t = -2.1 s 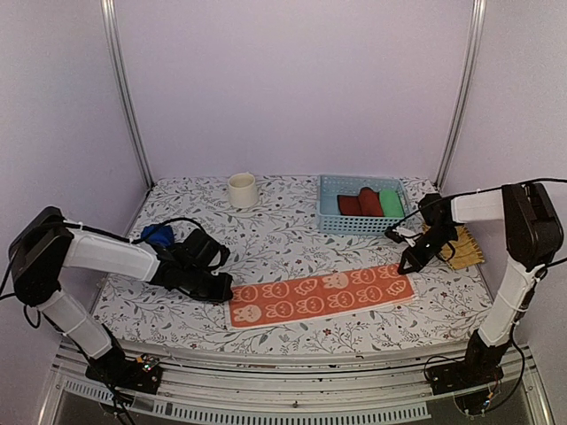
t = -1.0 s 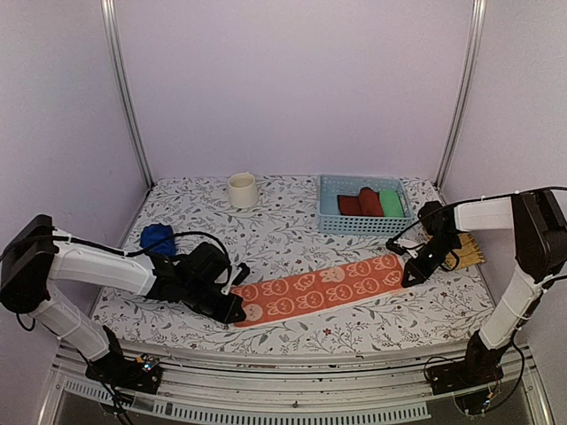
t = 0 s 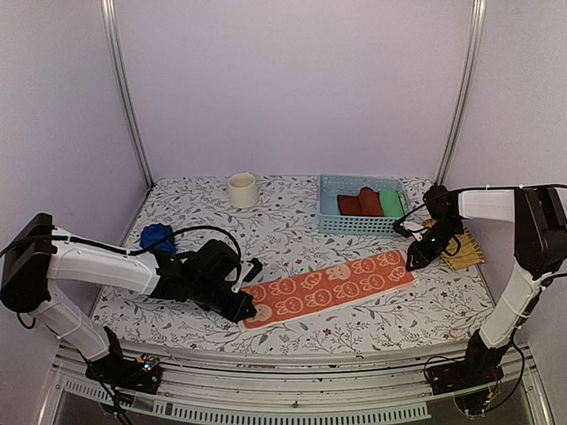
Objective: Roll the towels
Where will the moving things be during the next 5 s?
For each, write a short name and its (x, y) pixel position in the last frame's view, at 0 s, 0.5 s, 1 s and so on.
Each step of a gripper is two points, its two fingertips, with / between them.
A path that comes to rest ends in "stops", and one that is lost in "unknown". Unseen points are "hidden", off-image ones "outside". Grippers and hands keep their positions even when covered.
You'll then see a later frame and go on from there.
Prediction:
orange patterned towel: (327, 289) (327, 289) (329, 287) (335, 284) (337, 282) (328, 284) (320, 286) (311, 289) (311, 283) (308, 287) (305, 292)
robot's left gripper: (255, 314)/(255, 314) (249, 319)/(249, 320) (246, 317)/(247, 317) (240, 308)/(241, 309) (235, 303)/(237, 304) (229, 298)/(230, 299) (227, 302)/(228, 302) (227, 303)/(229, 303) (228, 302)/(229, 303) (228, 306)/(229, 306) (231, 308)/(232, 309)
robot's right gripper: (408, 268)/(415, 264) (406, 268)/(413, 264) (409, 266)/(414, 263) (421, 259)/(422, 258) (406, 253)/(407, 253) (378, 256)/(378, 256) (341, 258)/(341, 258) (313, 269)/(314, 269) (344, 238)/(345, 238) (314, 269)/(314, 269) (282, 285)/(283, 285)

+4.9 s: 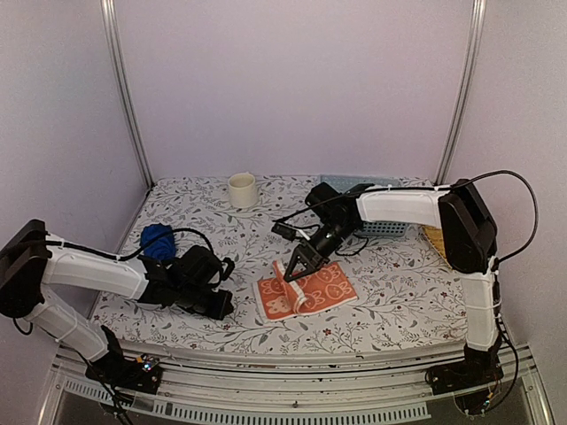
orange patterned towel: (305, 291) (305, 293) (304, 292) (303, 293) (302, 294) (301, 295) stops
robot's left gripper: (231, 309)/(232, 309) (230, 312)/(231, 312) (233, 311)/(234, 311) (229, 313)/(230, 313) (229, 305)/(230, 306) (268, 284)/(269, 285) (266, 303)/(267, 303) (264, 267)/(265, 268) (273, 249)/(275, 249) (291, 264)/(292, 264) (288, 256)/(290, 257)
robot's right gripper: (286, 281)/(286, 281) (275, 291)/(275, 291) (275, 276)/(276, 276) (269, 294)/(271, 294) (270, 289)/(275, 288) (311, 263)/(315, 261) (325, 283)/(328, 280) (322, 321)/(324, 316) (340, 286)/(341, 281) (343, 289)/(344, 283) (344, 289)/(345, 283)

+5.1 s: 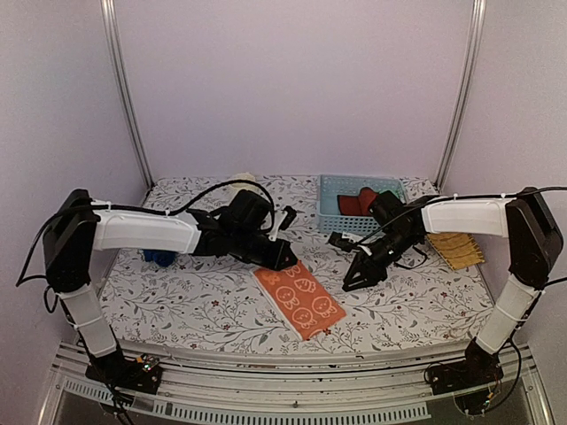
orange patterned towel: (299, 298) (300, 299) (300, 297) (299, 297) (299, 297) (302, 296) (308, 295) (319, 289) stops
robot's left gripper: (294, 262)/(296, 263) (302, 321)/(303, 321) (317, 335)/(317, 335) (310, 343)/(310, 343) (313, 347)/(313, 347) (303, 343)/(304, 343) (281, 307)/(281, 308) (297, 286)/(297, 286) (284, 286)/(294, 294) (310, 319)/(317, 334) (311, 325)/(315, 337)
robot's right gripper: (344, 289)/(345, 283) (344, 289)/(345, 282) (344, 289)/(345, 283) (344, 289)/(345, 283) (342, 291)/(343, 286) (325, 309)/(326, 305) (326, 329)/(327, 326) (326, 328)/(327, 325) (333, 306)/(334, 301) (330, 299)/(332, 294) (329, 298)/(332, 294)

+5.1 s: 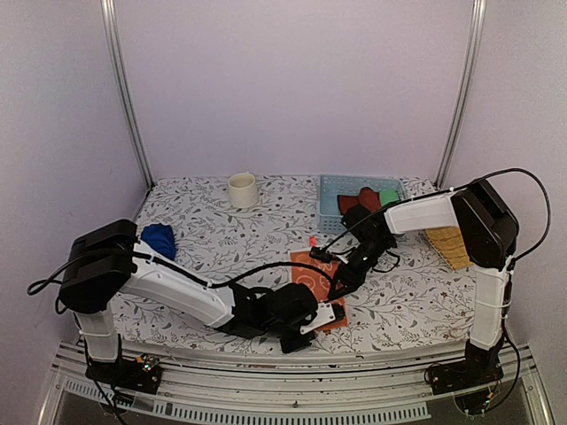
orange patterned towel: (318, 289) (320, 289) (324, 297) (325, 295) (325, 298) (322, 297) stops
robot's left gripper: (312, 326)/(315, 336) (319, 330)/(319, 330) (328, 338)/(328, 338) (328, 333)/(328, 333) (326, 336)/(326, 336) (326, 335)/(326, 335) (325, 335)/(325, 335) (312, 329)/(315, 330) (294, 317)/(301, 328) (323, 327)/(325, 340) (320, 333)/(320, 336)
robot's right gripper: (329, 298)/(332, 294) (339, 271)/(341, 265) (374, 230)/(392, 202) (377, 294)/(376, 267) (365, 338)/(359, 315) (348, 344)/(343, 326) (340, 336)/(340, 334) (337, 333)/(337, 332) stops

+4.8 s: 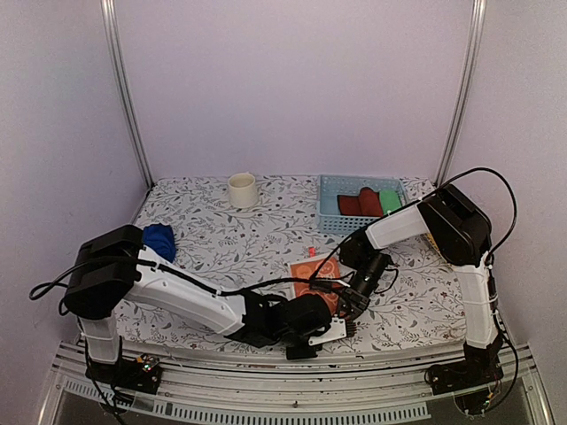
orange patterned towel: (319, 297) (322, 299) (324, 299) (324, 298) (325, 304) (326, 308) stops
robot's left gripper: (319, 332)/(320, 343) (323, 337)/(323, 338) (329, 332)/(330, 333) (326, 333)/(327, 333) (324, 332)/(324, 332) (281, 317)/(288, 327) (326, 330)/(330, 348) (320, 339)/(320, 345) (322, 337)/(323, 339) (327, 336)/(327, 336) (328, 338)/(329, 338)
robot's right gripper: (336, 330)/(336, 330) (340, 307)/(338, 303) (369, 318)/(365, 303) (348, 335)/(344, 320) (338, 332)/(337, 329) (339, 342)/(338, 340) (339, 341)/(338, 340) (339, 342)/(338, 341) (352, 269)/(349, 257) (364, 325)/(360, 310) (347, 344)/(343, 327)

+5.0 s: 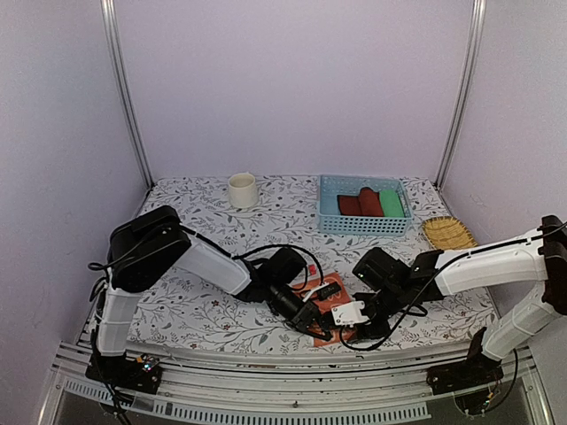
orange patterned towel: (325, 309) (324, 312) (323, 313) (323, 313) (324, 314) (330, 317) (330, 320) (330, 320) (326, 326) (327, 320) (327, 320)
robot's left gripper: (328, 338)/(329, 338) (319, 335)/(323, 337) (290, 330)/(295, 341) (315, 329)/(318, 346) (318, 341)/(318, 345) (323, 344)/(324, 346) (329, 343)/(330, 343) (329, 344)/(331, 345) (297, 331)/(304, 339) (301, 328)/(307, 345) (318, 329)/(319, 346)
robot's right gripper: (348, 343)/(343, 326) (339, 341)/(338, 338) (331, 340)/(331, 338) (331, 341)/(330, 341) (334, 338)/(332, 334) (365, 271)/(363, 256) (364, 345)/(357, 327) (346, 350)/(341, 335) (341, 352)/(339, 347) (337, 338)/(336, 336) (338, 338)/(337, 337)

